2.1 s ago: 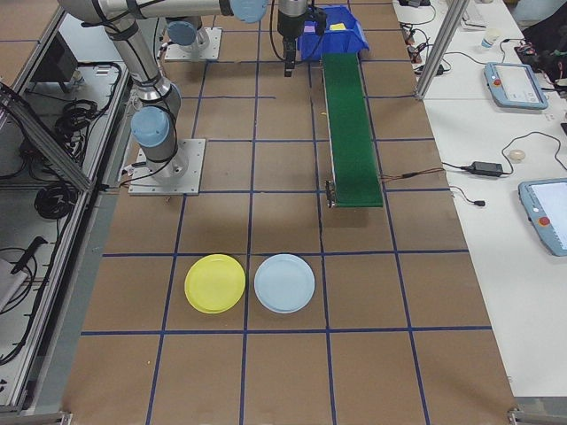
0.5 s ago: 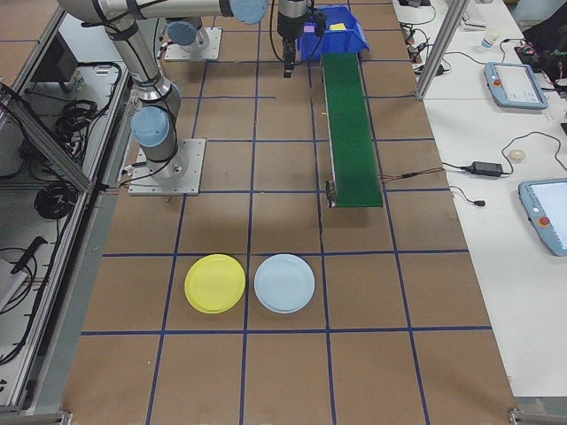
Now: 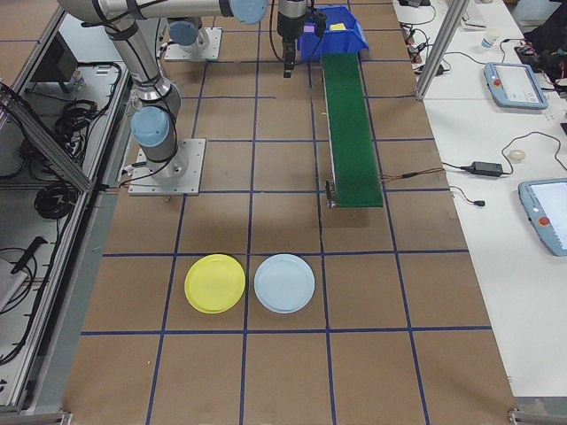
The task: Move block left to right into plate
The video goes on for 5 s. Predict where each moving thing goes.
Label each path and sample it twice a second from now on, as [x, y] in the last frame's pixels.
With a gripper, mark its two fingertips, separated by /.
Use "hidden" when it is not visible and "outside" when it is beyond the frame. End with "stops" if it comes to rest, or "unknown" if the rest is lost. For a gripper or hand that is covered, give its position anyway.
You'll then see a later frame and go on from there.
yellow block: [338, 29] [338, 29] [338, 29] [338, 29] [338, 29] [337, 29] [335, 30] [334, 32] [338, 49] [340, 60] [341, 64]
right gripper: outside outside [332, 13]/[332, 8] [338, 26]/[338, 20] [341, 30]/[341, 24] [340, 32]/[340, 25] [337, 34]/[337, 27] [335, 37]/[335, 29] [339, 51]/[339, 43] [338, 49]/[338, 41] [332, 29]/[332, 23]

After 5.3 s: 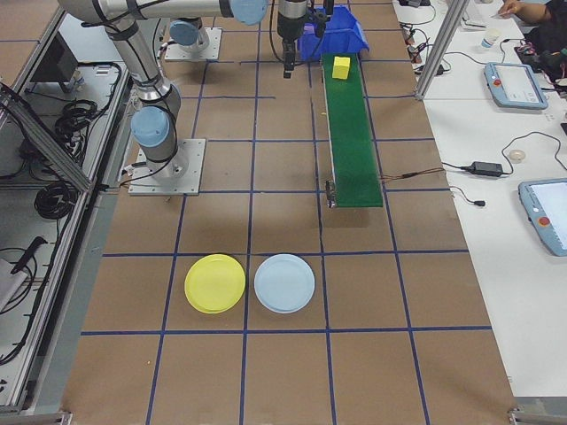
yellow block: [341, 67] [342, 73] [343, 78] [343, 84] [344, 90] [345, 96] [345, 102] [349, 109] [353, 119] [353, 163] [313, 235]
purple block: [311, 29] hidden hidden hidden hidden [318, 22] [324, 12] [330, 19] [336, 33] [340, 47] [340, 55]
left gripper: [287, 78]/[289, 71] [296, 83]/[298, 76] [305, 88]/[307, 80] [317, 93]/[319, 84] [333, 97]/[334, 88] [347, 102]/[348, 92] [347, 107]/[349, 98] [352, 114]/[352, 105] [359, 124]/[356, 114] [362, 166]/[351, 156] [324, 238]/[312, 228]
right gripper: [329, 16]/[329, 10] outside outside outside outside [324, 23]/[324, 17] [330, 14]/[329, 7] [336, 21]/[335, 14] [342, 35]/[342, 27] [345, 50]/[345, 42] [344, 54]/[344, 47]

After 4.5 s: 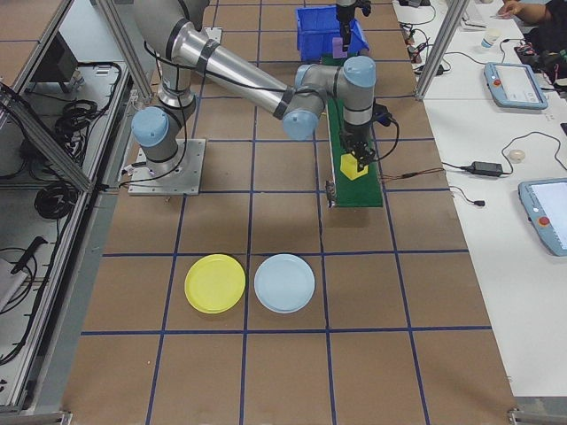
yellow block: [353, 166] [311, 238] [298, 260] [289, 276] [286, 281] stops
purple block: [340, 48] [340, 56] [341, 61] [341, 66] hidden hidden hidden hidden [346, 94] [346, 100] [348, 105]
left gripper: [362, 168]/[351, 158] [322, 242]/[310, 232] [310, 257]/[300, 246] [302, 266]/[293, 253] [314, 221]/[310, 208] [336, 152]/[336, 141] [341, 128]/[343, 117] [342, 115]/[345, 105] [344, 104]/[347, 93] [343, 107]/[347, 97] [344, 111]/[347, 101]

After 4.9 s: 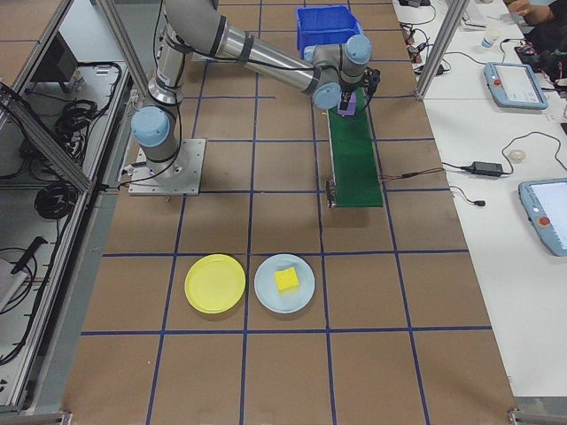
purple block: [347, 104] [351, 113] [348, 139] [322, 179] [275, 229] [248, 254] [232, 263] [223, 268] stops
left gripper: [343, 110]/[346, 100] [350, 120]/[350, 109] [350, 147]/[346, 135] [325, 187]/[318, 175] [277, 239]/[272, 226] [250, 266]/[245, 252] [235, 277]/[231, 262] [246, 253]/[242, 239] [292, 179]/[290, 168] [324, 113]/[325, 104] [313, 72]/[314, 64]

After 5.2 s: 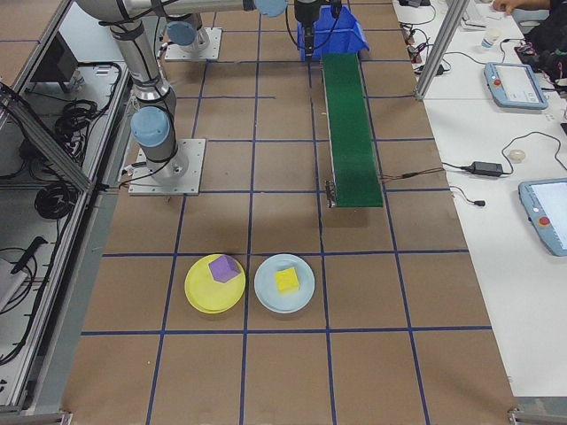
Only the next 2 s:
left gripper: [308, 55]/[309, 48] [308, 66]/[309, 58] [307, 76]/[308, 68] [307, 84]/[308, 76] [307, 83]/[308, 75]

